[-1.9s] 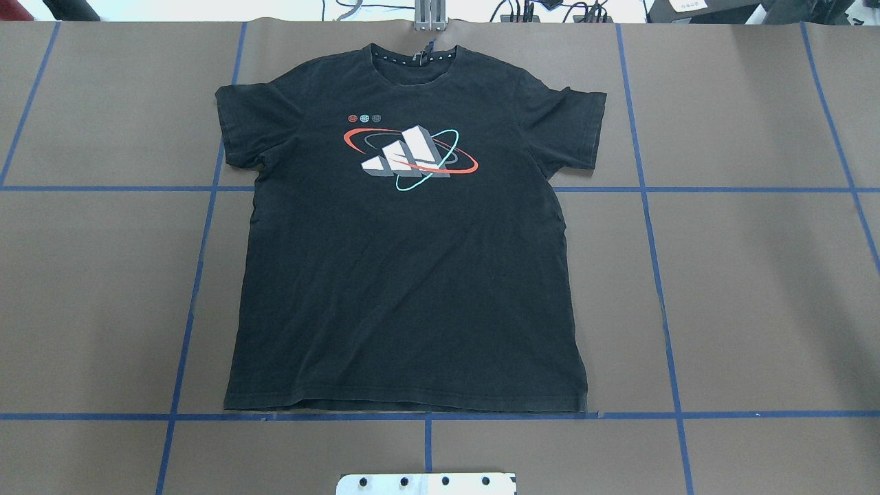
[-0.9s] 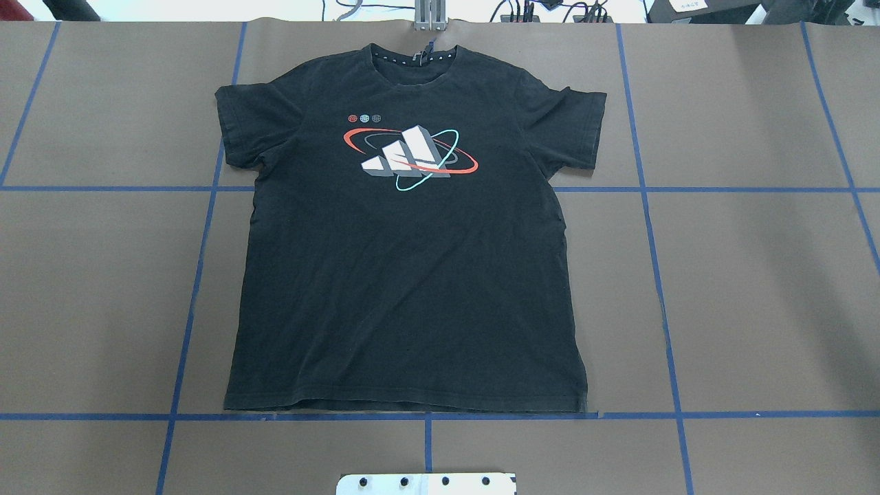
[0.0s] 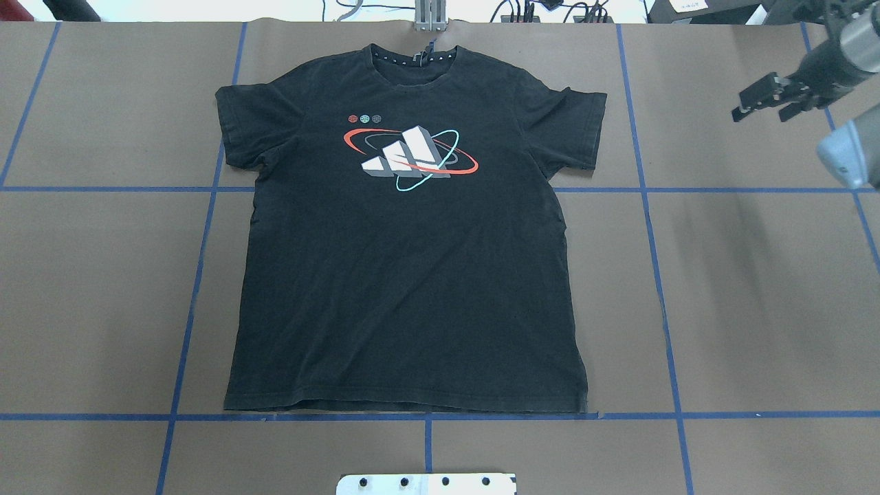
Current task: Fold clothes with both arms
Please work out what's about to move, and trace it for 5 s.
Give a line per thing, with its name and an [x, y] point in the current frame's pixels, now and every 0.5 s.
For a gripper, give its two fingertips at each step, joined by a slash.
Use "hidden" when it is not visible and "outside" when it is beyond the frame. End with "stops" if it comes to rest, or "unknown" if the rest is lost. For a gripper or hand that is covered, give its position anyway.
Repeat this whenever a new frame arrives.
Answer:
robot's right gripper: [734, 120]/[778, 119] [628, 101]/[671, 101] [587, 90]/[625, 93] [577, 80]/[612, 83] [583, 91]/[617, 93] [584, 98]/[613, 99] [600, 97]/[601, 97] [621, 104]/[621, 104] [622, 107]/[622, 107] [553, 97]/[553, 97] [491, 105]/[491, 105]

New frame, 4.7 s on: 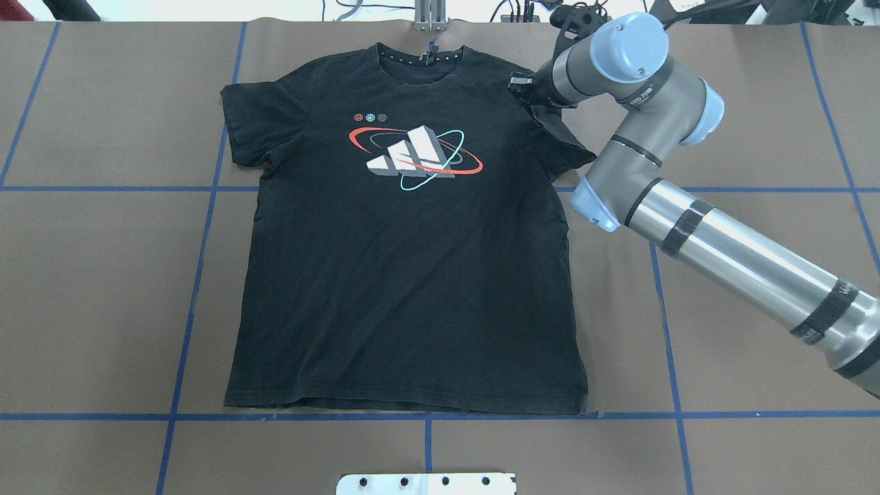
robot's left gripper: outside outside outside outside/[11, 116] [109, 98]/[148, 107] [171, 82]/[208, 95] [191, 76]/[225, 88] [210, 89]/[236, 96] stops
robot's right gripper: [520, 101]/[520, 102] [481, 107]/[481, 108] [470, 111]/[476, 112] [461, 116]/[501, 126] [525, 157]/[569, 165] [584, 177]/[629, 184] [609, 185]/[654, 191] stops

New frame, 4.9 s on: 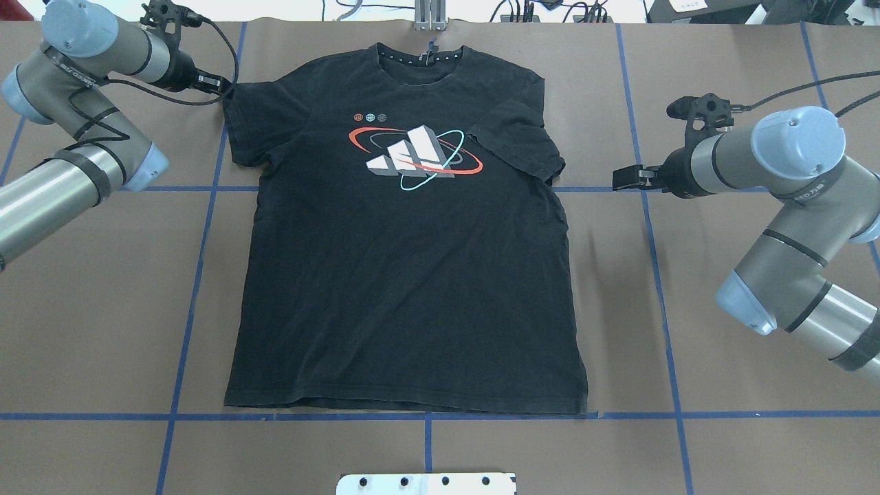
robot's left gripper: [215, 90]/[234, 95] [221, 90]/[238, 95] [230, 93]/[230, 93] [227, 87]/[227, 87] [255, 84]/[255, 84] [325, 99]/[325, 99] [344, 99]/[344, 99] [338, 100]/[359, 96] [304, 128]/[342, 122] [287, 145]/[324, 140] [282, 152]/[320, 147]
robot's right gripper: [614, 186]/[659, 187] [615, 186]/[660, 188] [614, 186]/[659, 188] [614, 184]/[659, 186] [615, 173]/[660, 176] [615, 170]/[660, 173] [612, 166]/[658, 169] [596, 157]/[641, 165] [550, 186]/[593, 211] [529, 306]/[577, 337] [548, 393]/[594, 421]

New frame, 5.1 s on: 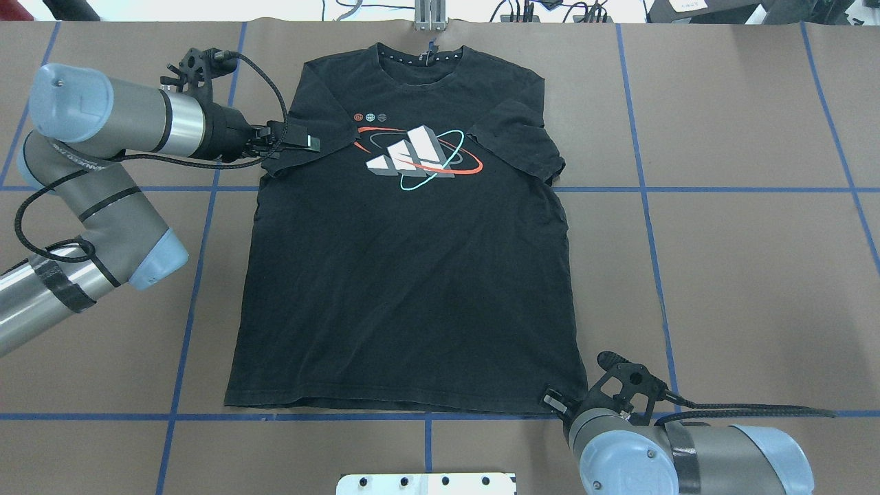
robot's left gripper: [282, 152]/[320, 146] [282, 152]/[319, 147] [279, 154]/[316, 149] [272, 166]/[309, 156] [257, 246]/[298, 226] [246, 349]/[295, 327] [227, 420]/[274, 397] [231, 432]/[271, 412] [238, 429]/[266, 415] [240, 428]/[263, 416] [247, 419]/[254, 415]
robot's right gripper: [555, 397]/[598, 423] [562, 400]/[599, 423] [572, 406]/[586, 415] [579, 406]/[581, 407] [605, 410]/[606, 411] stops

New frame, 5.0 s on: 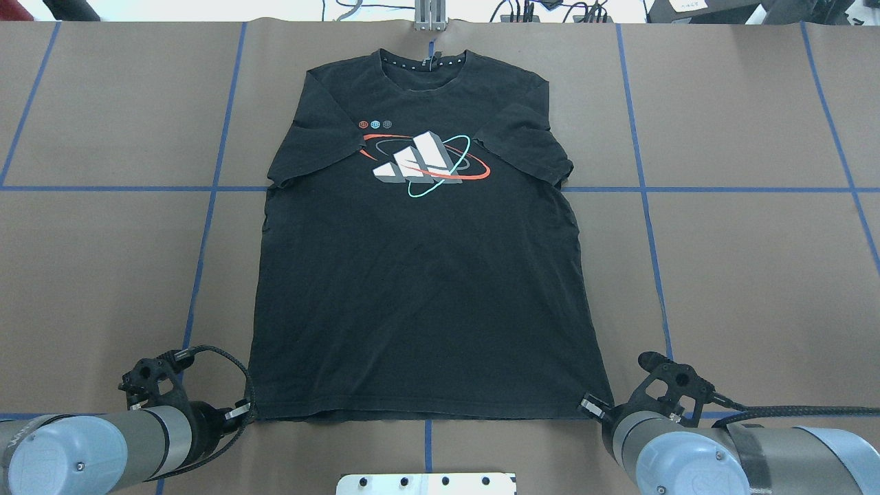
black printed t-shirt: [424, 243] [424, 243] [425, 252] [426, 255] [426, 226] [427, 185] [428, 174] [425, 167] [423, 164] [421, 160] [417, 154]
robot's left gripper: [247, 419]/[254, 415] [251, 413]/[252, 412] [239, 419]/[240, 419] [224, 392]/[224, 392] [236, 295]/[236, 295] [245, 195]/[246, 194] [245, 145]/[245, 145] [255, 119]/[255, 119] [257, 105]/[257, 105] [263, 90]/[263, 90] [252, 55]/[253, 55]
robot's right gripper: [607, 415]/[608, 416] [606, 415]/[607, 416] [615, 423]/[617, 424] [622, 404]/[624, 405] [605, 300]/[607, 300] [604, 204]/[605, 205] [608, 149]/[609, 149] [590, 115]/[591, 115] [579, 107]/[580, 108] stops

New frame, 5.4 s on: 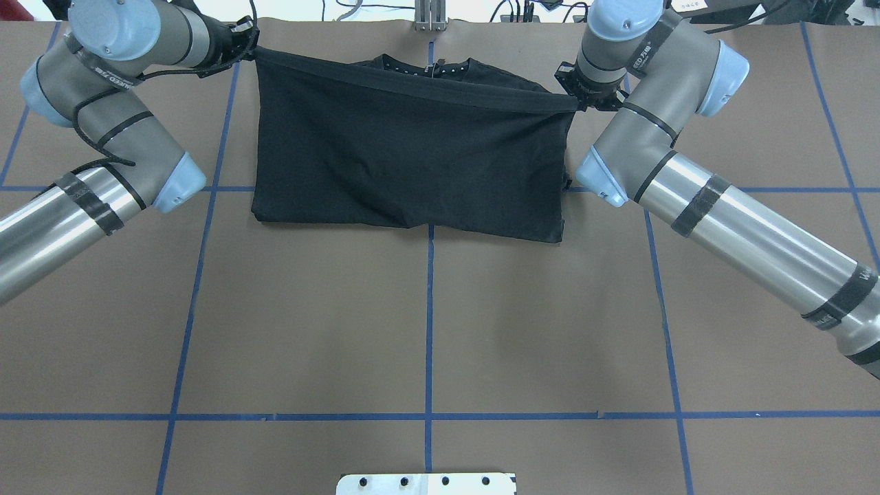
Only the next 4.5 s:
robot's left gripper: [253, 54]/[254, 54] [260, 58]/[260, 58] [257, 67]/[260, 65] [253, 72]/[259, 67] [247, 76]/[260, 67] [243, 80]/[257, 69] [241, 81]/[256, 70] [238, 84]/[253, 73] stops
robot's right gripper: [582, 106]/[583, 107] [578, 106]/[579, 107] [568, 102]/[570, 104] [547, 88]/[563, 97] [555, 136]/[582, 153] [555, 196]/[585, 215] [547, 217]/[573, 233] [545, 227]/[566, 240] [554, 233]/[554, 233] [554, 228]/[554, 228]

